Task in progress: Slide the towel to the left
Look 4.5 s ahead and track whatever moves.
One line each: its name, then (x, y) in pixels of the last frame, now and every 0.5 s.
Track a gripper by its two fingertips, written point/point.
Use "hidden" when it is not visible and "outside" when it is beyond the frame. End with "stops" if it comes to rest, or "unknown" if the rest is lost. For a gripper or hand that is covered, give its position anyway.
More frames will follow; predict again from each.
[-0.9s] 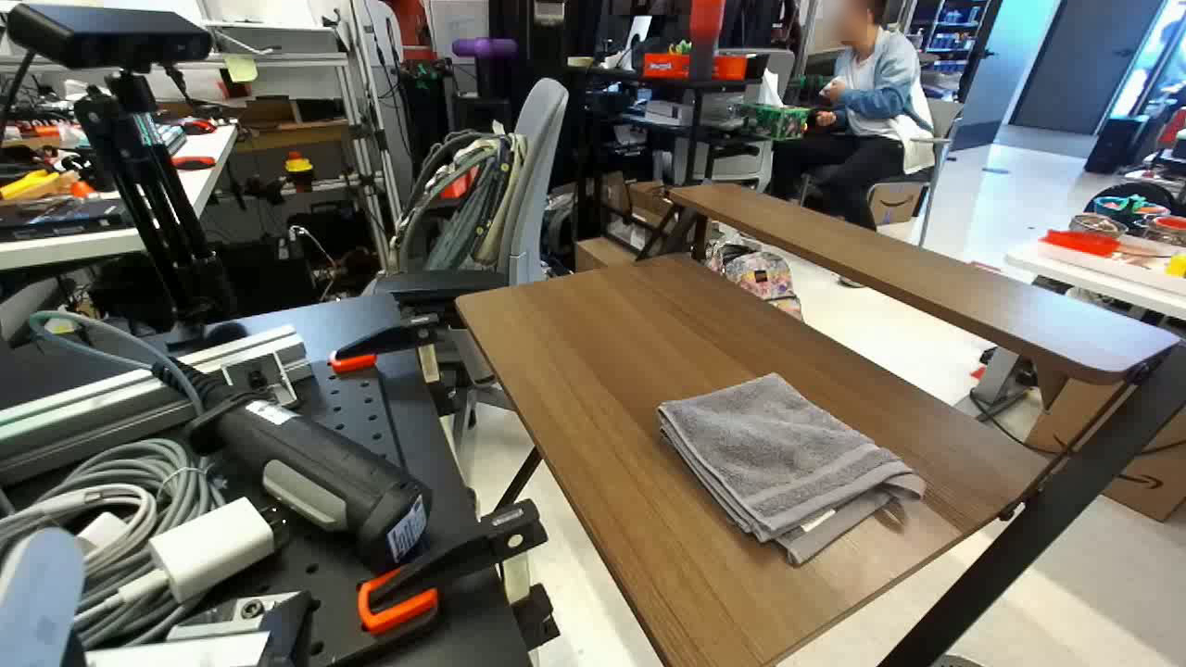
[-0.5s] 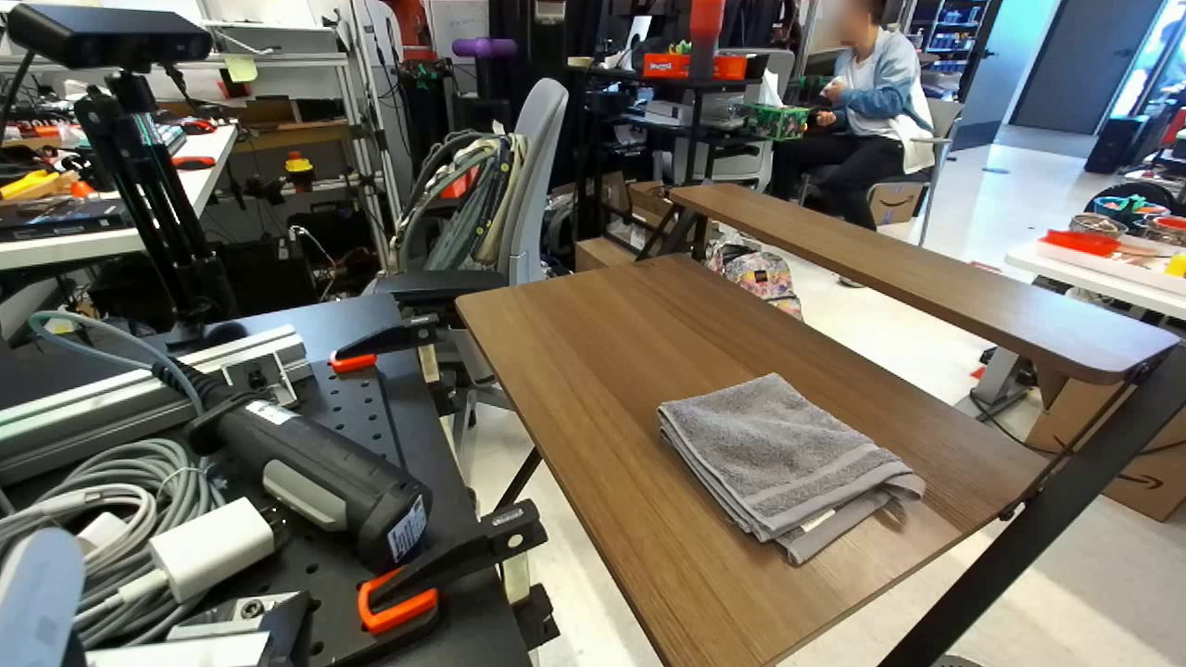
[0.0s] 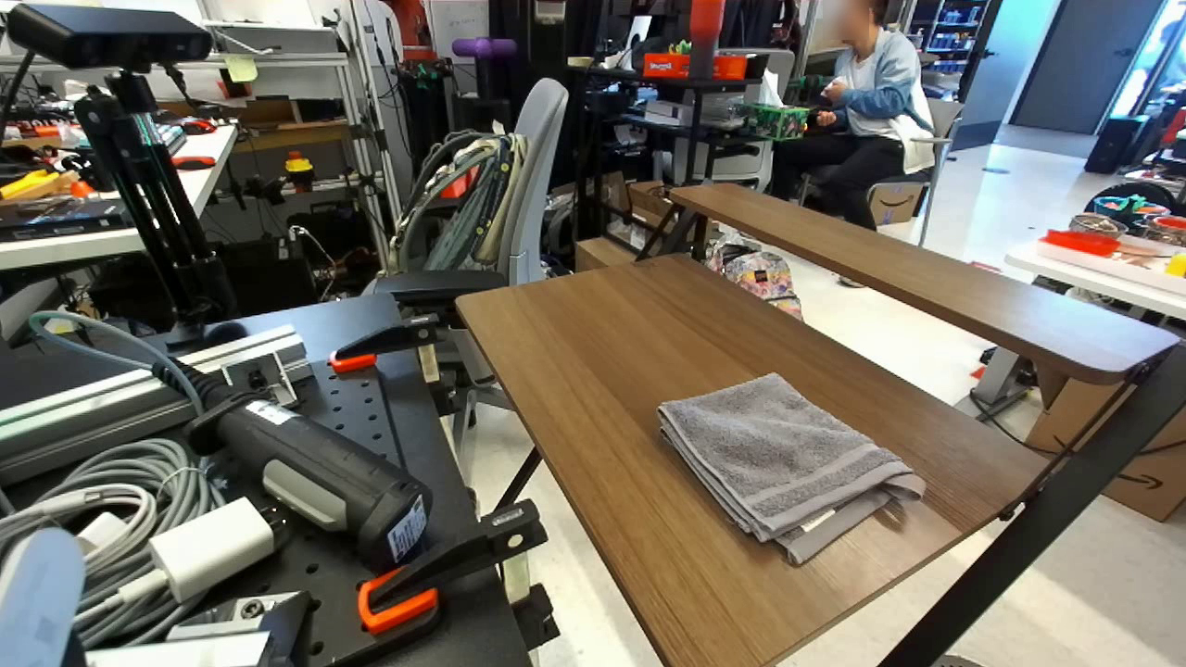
folded gray towel: (786, 459) (786, 459) (786, 459) (786, 459) (786, 459) (780, 458) (732, 410) (709, 379) (697, 357) (689, 343)
gripper: (549, 62)/(535, 24) (593, 69)/(580, 30) (710, 211)/(702, 162) (776, 356)/(772, 300) (795, 463)/(792, 401) (762, 505)/(760, 444) (722, 451)/(715, 403) (684, 383)/(678, 349) (687, 358)/(680, 327) unknown

